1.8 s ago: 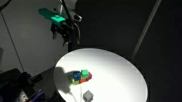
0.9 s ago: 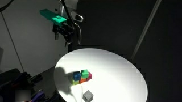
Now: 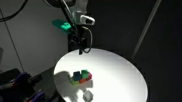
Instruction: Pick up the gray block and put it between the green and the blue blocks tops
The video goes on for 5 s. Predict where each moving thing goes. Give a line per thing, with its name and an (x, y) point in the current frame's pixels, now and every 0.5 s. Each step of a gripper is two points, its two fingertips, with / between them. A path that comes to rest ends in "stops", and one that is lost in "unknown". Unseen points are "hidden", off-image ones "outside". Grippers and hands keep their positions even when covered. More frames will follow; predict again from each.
gripper: (80, 54)/(72, 48) (87, 60)/(79, 54) (91, 68)/(83, 60) (91, 77)/(84, 68) (91, 84)/(84, 74) (91, 86)/(84, 77) (91, 86)/(85, 77) (90, 86)/(84, 76) (91, 89)/(84, 79) (92, 93)/(85, 83) (93, 94)/(86, 84)

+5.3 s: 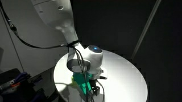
gray block: (88, 96) (88, 96) hidden hidden hidden hidden (89, 96) (90, 95) (90, 90) (90, 85) (87, 79)
gripper: (94, 95)/(87, 85) (94, 97)/(86, 87) (93, 98)/(85, 88) (92, 99)/(84, 90) (92, 100)/(84, 91) (90, 99)/(85, 94) (90, 99)/(85, 94) (91, 98)/(86, 93) (94, 94)/(88, 89) (94, 87)/(89, 83) (90, 80)/(85, 76)

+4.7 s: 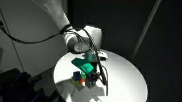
gray block: (90, 83) (85, 76) (81, 72) (79, 68) (79, 67) (81, 67) (82, 68) (82, 68) (82, 69) stops
gripper: (93, 84)/(88, 79) (87, 77)/(82, 73) (82, 71)/(79, 68) (80, 69)/(77, 66) (80, 68)/(78, 64) (82, 67)/(80, 64) (83, 68)/(81, 65) (84, 69)/(82, 65) (84, 70)/(82, 66) (83, 71)/(81, 67) (83, 71)/(81, 67)

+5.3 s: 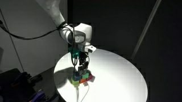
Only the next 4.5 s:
gripper: (84, 72)/(80, 66) (83, 71)/(79, 65) (81, 69)/(76, 63) (77, 68)/(71, 62) (74, 66)/(67, 60) (71, 59)/(65, 54) (67, 52)/(63, 47) (66, 47)/(62, 42) (64, 45)/(60, 41) (64, 46)/(60, 42)

